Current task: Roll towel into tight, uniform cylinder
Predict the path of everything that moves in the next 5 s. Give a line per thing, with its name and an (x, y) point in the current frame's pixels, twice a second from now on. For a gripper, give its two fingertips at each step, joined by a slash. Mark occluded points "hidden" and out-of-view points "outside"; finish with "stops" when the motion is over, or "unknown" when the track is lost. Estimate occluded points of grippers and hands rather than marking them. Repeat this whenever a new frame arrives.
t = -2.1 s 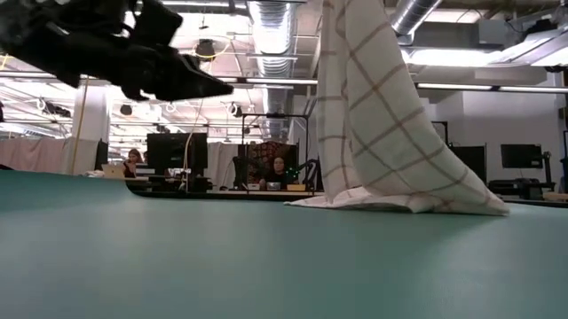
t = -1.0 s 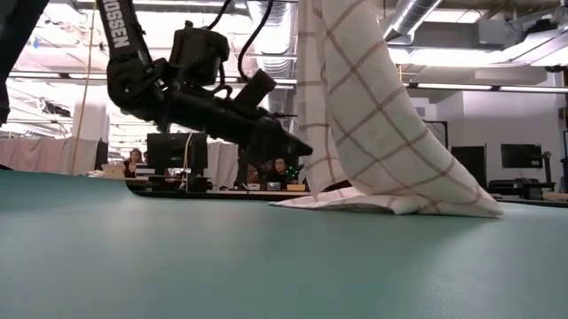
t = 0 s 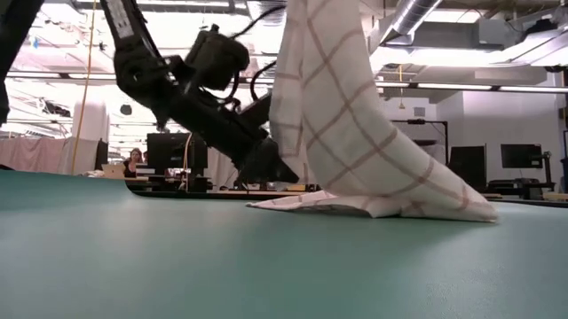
white checked towel: (344, 128) (317, 124) (307, 120) (299, 115) (289, 109) (273, 98) (268, 117) (266, 129) (265, 140) (274, 145) (283, 146)
left gripper: (298, 180)/(296, 178) (215, 88)/(212, 85) outside outside outside outside outside outside (122, 58)/(125, 53) (121, 37)/(126, 32) (107, 18)/(114, 12)
right gripper: outside outside outside outside outside outside (326, 6)/(331, 6) (337, 15)/(341, 14) (348, 23)/(351, 22) outside outside

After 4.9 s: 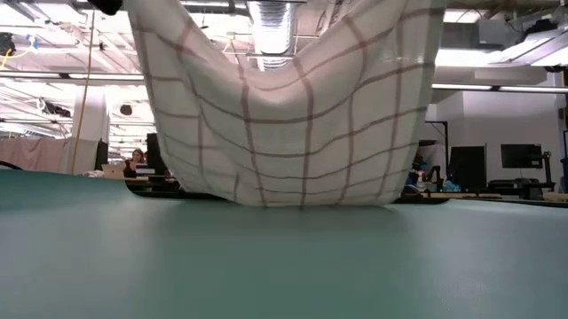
white checked towel: (286, 146) (277, 141) (280, 136) (281, 144) (279, 153) (271, 168) (257, 173) (248, 173) (250, 174) (256, 178) (259, 178)
left gripper: (119, 12)/(126, 7) (64, 37)/(71, 31) outside outside outside (27, 34)/(37, 25) (89, 45)/(93, 40) (129, 58)/(132, 54) (148, 58)/(152, 55) (156, 87)/(160, 84) (153, 99)/(157, 96)
right gripper: outside outside outside outside outside (429, 21)/(435, 21) (376, 60)/(382, 60) (370, 77)/(375, 77) (381, 96)/(385, 95) (379, 96)/(383, 96) (378, 100)/(383, 100)

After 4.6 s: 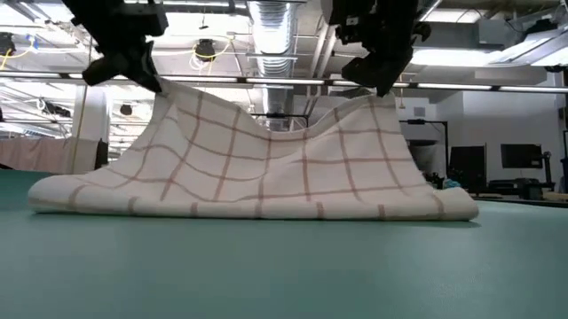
white checked towel: (257, 179) (259, 178) (261, 176) (263, 176) (263, 177) (263, 179) (264, 182) (264, 184) (264, 189) (263, 193) (261, 196)
left gripper: (158, 93)/(162, 90) (152, 101)/(156, 97) (146, 109)/(149, 105) (141, 116)/(144, 113) (139, 122)/(142, 119) (139, 127)/(143, 125) (144, 133)/(147, 130) (148, 139)/(152, 136) (154, 153)/(157, 150) (159, 161)/(163, 158) (165, 161)/(169, 158)
right gripper: (378, 97)/(382, 97) (378, 101)/(383, 101) (379, 106)/(383, 106) (379, 111)/(383, 111) (378, 115)/(382, 115) (378, 121)/(382, 121) (379, 130)/(383, 130) (379, 139)/(384, 138) (376, 146)/(380, 145) (373, 162)/(378, 161) (372, 177)/(376, 177)

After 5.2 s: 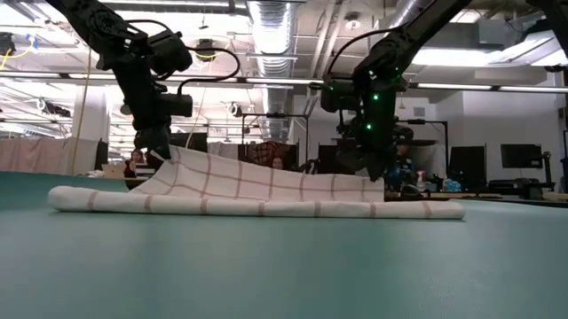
left gripper: (167, 160)/(171, 158) (170, 160)/(174, 157) (170, 162)/(178, 160) (168, 170)/(182, 169) (166, 177)/(187, 177) (184, 154)/(199, 153) (198, 141)/(204, 138) (188, 170)/(194, 167) (187, 182)/(192, 179) (188, 164)/(194, 161) (173, 101)/(179, 97)
right gripper: (371, 182)/(375, 181) (363, 182)/(369, 180) (358, 184)/(366, 181) (358, 188)/(365, 186) (358, 193)/(365, 191) (347, 198)/(353, 197) (335, 200)/(341, 200) (335, 199)/(340, 199) (335, 199)/(340, 199) (335, 193)/(341, 193) (348, 163)/(355, 163)

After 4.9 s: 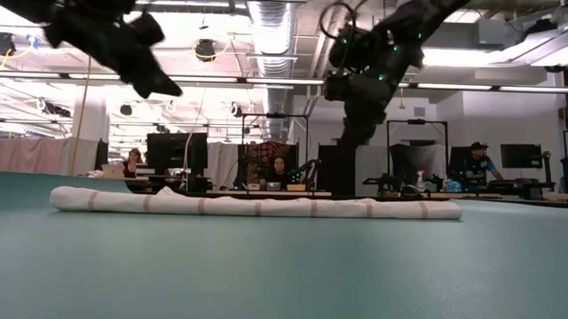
left gripper: (177, 97)/(183, 92) (157, 121)/(162, 117) (140, 152)/(145, 148) (127, 181)/(132, 177) (113, 205)/(118, 202) (102, 193)/(108, 188) (81, 164)/(89, 159) (63, 190)/(76, 181) (48, 212)/(63, 201) (41, 217)/(48, 210) (28, 212)/(35, 206)
right gripper: (340, 157)/(346, 157) (381, 190)/(391, 190) (415, 209)/(427, 211) (420, 209)/(433, 211) (420, 209)/(433, 211) (418, 208)/(432, 210) (416, 206)/(430, 208) (416, 206)/(430, 208) (417, 207)/(430, 208) (417, 203)/(429, 205) (402, 195)/(412, 197)

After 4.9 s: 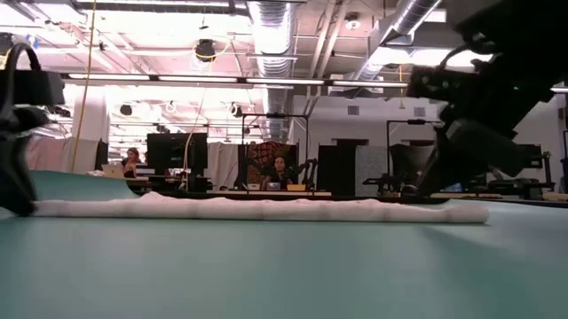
white checked towel: (256, 209) (253, 208) (251, 207) (249, 205) (257, 196) (254, 190) (239, 188) (224, 187) (187, 184) (164, 183) (160, 182)
left gripper: (27, 215)/(35, 209) (28, 200)/(36, 194) (29, 185)/(36, 179) (43, 156)/(50, 150) (116, 85)/(122, 81) (163, 59)/(170, 54) (171, 61)/(177, 56) (163, 66)/(170, 60) (161, 68)/(167, 63) (157, 69)/(163, 63) (153, 67)/(159, 62)
right gripper: (414, 194)/(424, 196) (354, 201)/(363, 203) (294, 207)/(301, 210) (243, 213)/(249, 217) (227, 213)/(233, 217) (195, 213)/(201, 218) (182, 210)/(189, 214) (190, 205)/(197, 207) (166, 202)/(173, 204) (160, 172)/(167, 174) (166, 174)/(173, 175)

